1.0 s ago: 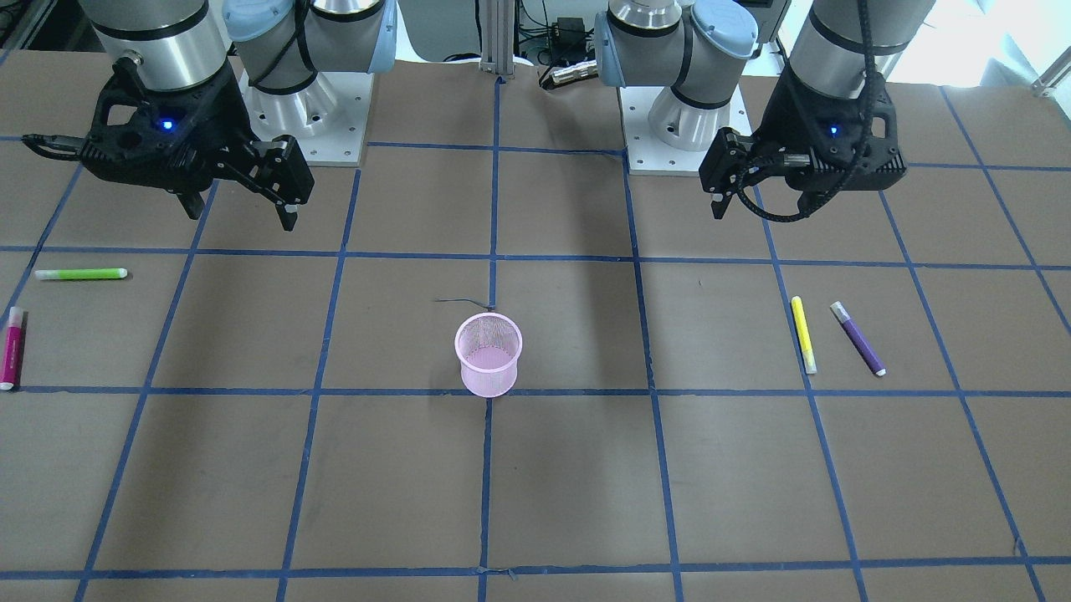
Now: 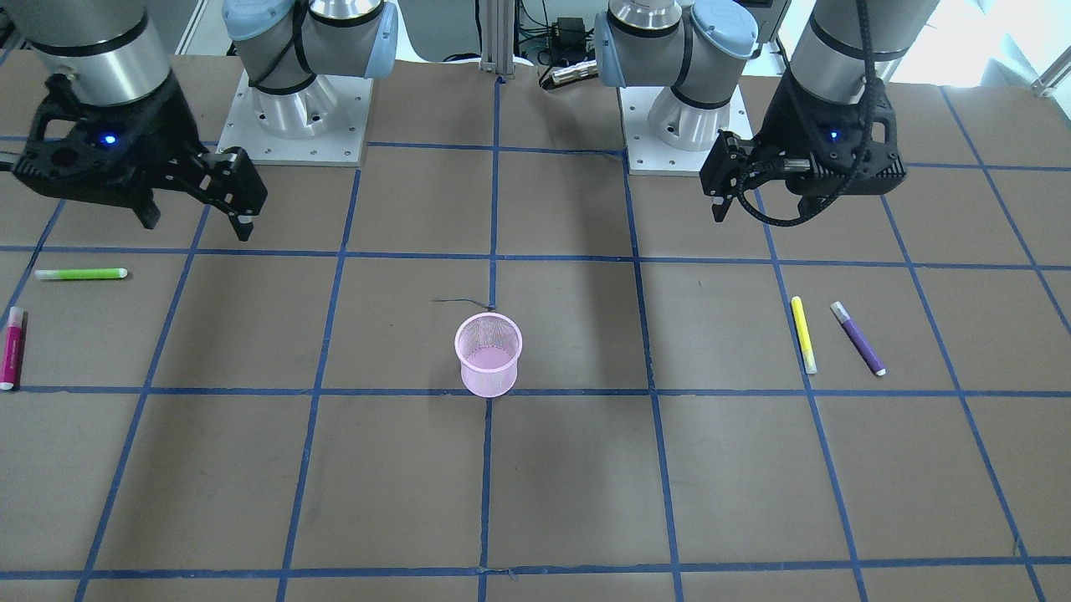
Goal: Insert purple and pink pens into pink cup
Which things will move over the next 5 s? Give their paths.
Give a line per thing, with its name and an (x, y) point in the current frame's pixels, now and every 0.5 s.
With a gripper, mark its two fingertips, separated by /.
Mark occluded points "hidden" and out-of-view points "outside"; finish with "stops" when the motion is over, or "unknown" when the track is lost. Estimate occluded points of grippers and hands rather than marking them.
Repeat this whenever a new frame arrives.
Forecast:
pink pen: (12, 348) (12, 348) (12, 348) (12, 348) (12, 348) (12, 348) hidden hidden hidden hidden (423, 347)
purple pen: (859, 338) (859, 338) (859, 338) (859, 338) (859, 338) (859, 338) (859, 338) (859, 338) (872, 338) (888, 339) (893, 342)
robot's left gripper: (796, 216)/(718, 217) (831, 224)/(754, 229) (940, 250)/(879, 272) (952, 316)/(904, 342) (930, 340)/(886, 364) (906, 351)/(865, 372) (891, 358)/(857, 376) (882, 362)/(860, 373) (874, 366)/(866, 370) (906, 366)/(897, 370) (927, 372)/(917, 376)
robot's right gripper: (247, 232)/(161, 221) (107, 243)/(20, 235) (19, 297)/outside outside (28, 359)/outside (35, 365)/outside (30, 368)/outside (3, 372)/outside (4, 391)/outside (261, 386)/(246, 394) (487, 336)/(476, 343)

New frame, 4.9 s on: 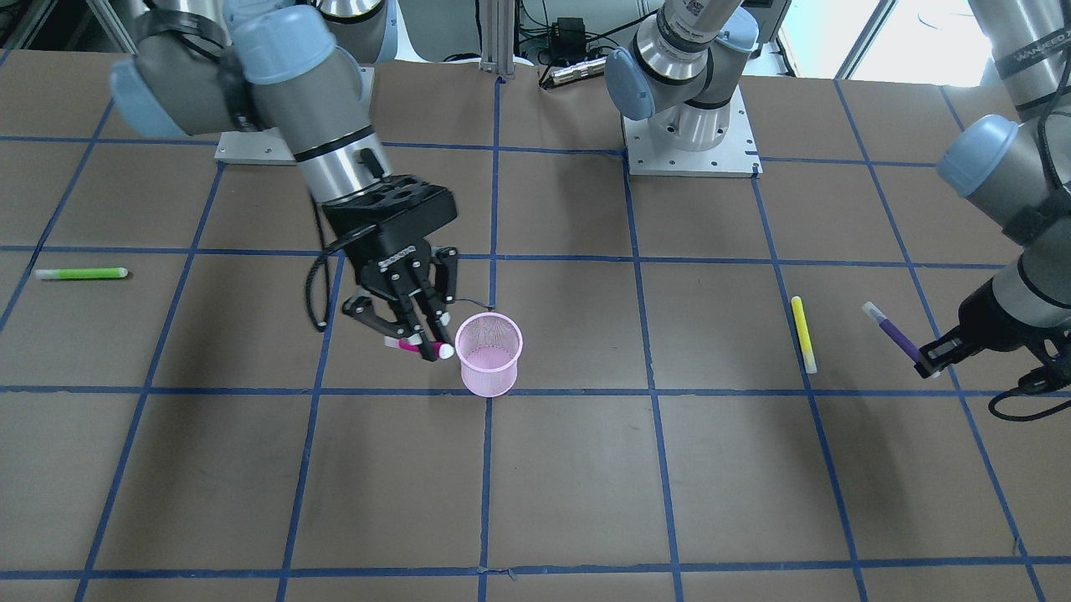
pink pen: (418, 346) (447, 349) (475, 352) (495, 354) stops
purple pen: (900, 339) (860, 352) (821, 365) (769, 373) (687, 365) (606, 358) (554, 355) (509, 353) (494, 352) (481, 352) (475, 352)
robot's left gripper: (929, 369)/(919, 373) (893, 385)/(881, 389) (847, 403)/(835, 407) (810, 405)/(797, 408) (737, 417)/(724, 421) (622, 398)/(610, 402) (544, 369)/(531, 372) (517, 384)/(504, 387) (501, 384)/(488, 386) (500, 371)/(481, 375) (535, 356)/(464, 366)
robot's right gripper: (463, 343)/(451, 351) (517, 333)/(506, 340) (533, 341)/(522, 348) (542, 339)/(512, 357) (496, 335)/(421, 364) (340, 333)/(245, 350) (286, 257)/(196, 269) (293, 234)/(207, 244) (260, 220)/(171, 223) (271, 221)/(184, 223) (271, 221)/(184, 223)

